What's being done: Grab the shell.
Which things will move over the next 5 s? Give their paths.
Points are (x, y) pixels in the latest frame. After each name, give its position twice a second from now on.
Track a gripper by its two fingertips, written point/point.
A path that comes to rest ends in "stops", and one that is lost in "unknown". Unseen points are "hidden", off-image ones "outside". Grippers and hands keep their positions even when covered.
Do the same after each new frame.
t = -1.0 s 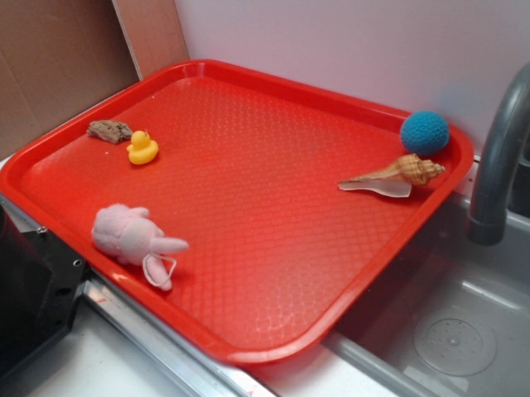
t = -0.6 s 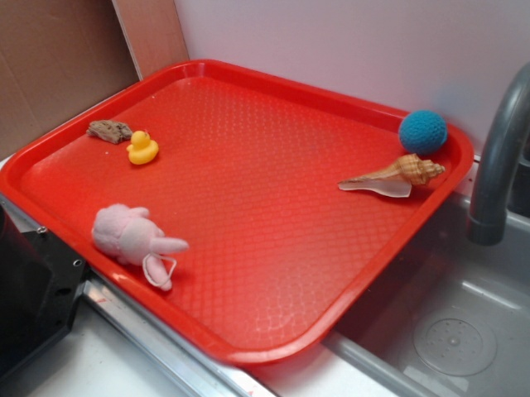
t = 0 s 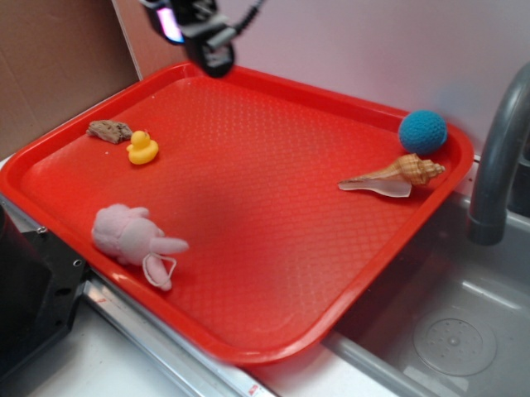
tan spiral seashell: (399, 175) (399, 175) (399, 175) (402, 175) (278, 195) (200, 207) (174, 211) (174, 211) (174, 211) (161, 219) (152, 222)
blue crocheted ball: (422, 131) (422, 131) (422, 131) hidden (409, 138) (417, 138) (431, 136) stops
pink plush bunny: (136, 241) (136, 241) (136, 241) (139, 241) (137, 241) (136, 241) (136, 241) (136, 241) (136, 241) (126, 242) (121, 241)
black robot gripper: (171, 38)/(213, 71) (289, 115)/(331, 159) (382, 157)/(417, 213) (401, 154)/(439, 207) (349, 174)/(378, 214) (257, 141)/(290, 185) (150, 69)/(197, 130) (135, 127)/(194, 149) (142, 191)/(211, 191) (132, 219)/(188, 226) (129, 234)/(174, 245)

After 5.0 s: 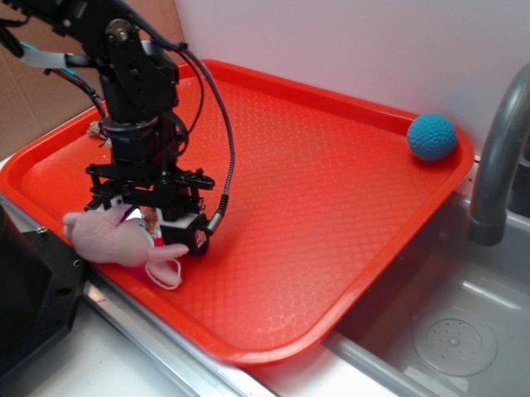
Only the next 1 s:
pink plush bunny: (121, 241) (134, 239) (134, 239)
black robot gripper: (129, 234)/(174, 245) (152, 170)/(181, 175) outside

